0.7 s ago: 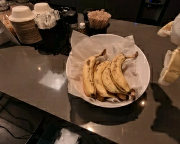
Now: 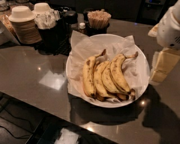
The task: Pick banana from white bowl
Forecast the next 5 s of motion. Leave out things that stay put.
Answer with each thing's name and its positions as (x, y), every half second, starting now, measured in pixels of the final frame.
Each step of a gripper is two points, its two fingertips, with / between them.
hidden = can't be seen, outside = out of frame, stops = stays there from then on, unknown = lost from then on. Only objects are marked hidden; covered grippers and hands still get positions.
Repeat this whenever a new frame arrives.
robot gripper: (153, 83)/(149, 34) (157, 79)/(156, 38) (162, 76)/(163, 43) (159, 58)/(163, 38) (160, 50)/(164, 36) (162, 44)/(165, 34) (162, 33)/(164, 30) (151, 48)/(156, 41) (142, 56)/(149, 48) (131, 61)/(139, 53) (105, 73)/(119, 64)

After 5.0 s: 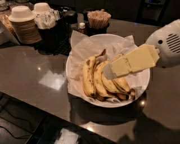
spotted yellow banana: (119, 71) (119, 71) (119, 71) (119, 71) (119, 71) (119, 71) (115, 72) (110, 74) (110, 76) (115, 71) (125, 58)
robot gripper: (105, 73)/(119, 64) (89, 75)/(105, 66) (84, 72)/(101, 64) (85, 68)/(102, 61) (83, 71)/(101, 64) (85, 74)/(103, 68) (92, 75)/(104, 69) (98, 74)/(106, 69) (99, 74)/(107, 70) (105, 66)/(112, 64) (116, 51)/(123, 52)

